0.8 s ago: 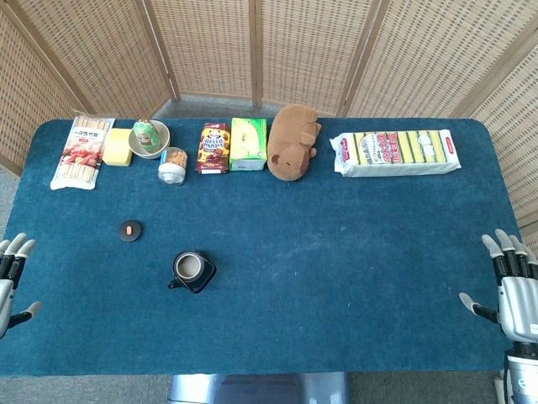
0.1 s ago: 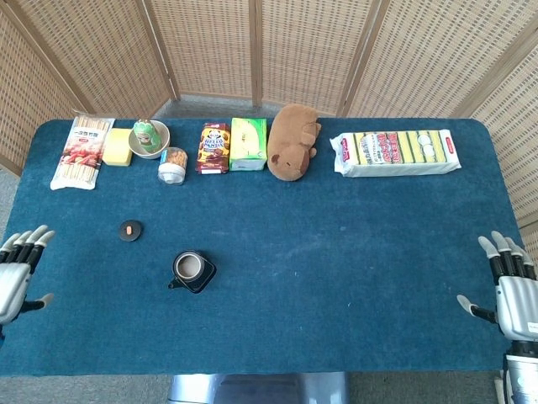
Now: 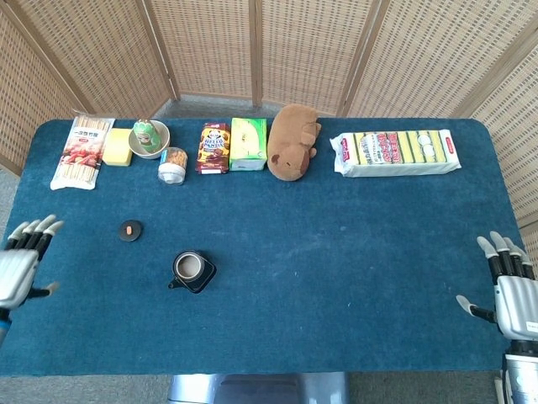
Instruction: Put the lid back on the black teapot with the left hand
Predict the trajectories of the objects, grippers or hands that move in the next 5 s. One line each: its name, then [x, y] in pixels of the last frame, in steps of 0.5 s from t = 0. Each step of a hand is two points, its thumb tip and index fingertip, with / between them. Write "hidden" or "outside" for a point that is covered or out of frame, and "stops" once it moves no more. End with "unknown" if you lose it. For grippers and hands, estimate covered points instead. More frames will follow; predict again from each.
left robot hand: [57, 284]/[62, 222] [85, 252]/[94, 212] [103, 240]/[115, 211] [112, 242]/[126, 216] [121, 241]/[134, 218] [125, 240]/[136, 219] [127, 239]/[138, 219] [128, 238]/[138, 220] [129, 237]/[138, 221] [129, 233]/[137, 221] [126, 232]/[134, 221]

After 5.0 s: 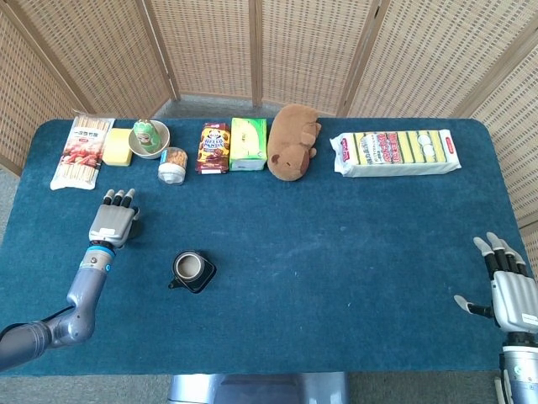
black teapot lid with orange knob: [126, 230] [125, 225] [140, 229] [155, 237] [169, 250] [182, 261] [188, 266] stops
left robot hand: [126, 232]/[134, 221] [124, 228]/[132, 217] [140, 231]/[148, 221] [155, 237]/[164, 228] [169, 249]/[180, 241] [182, 261]/[193, 253] [189, 265]/[201, 258] [190, 265]/[201, 257] [188, 266]/[200, 256] [185, 270]/[202, 252] [167, 261]/[191, 224]

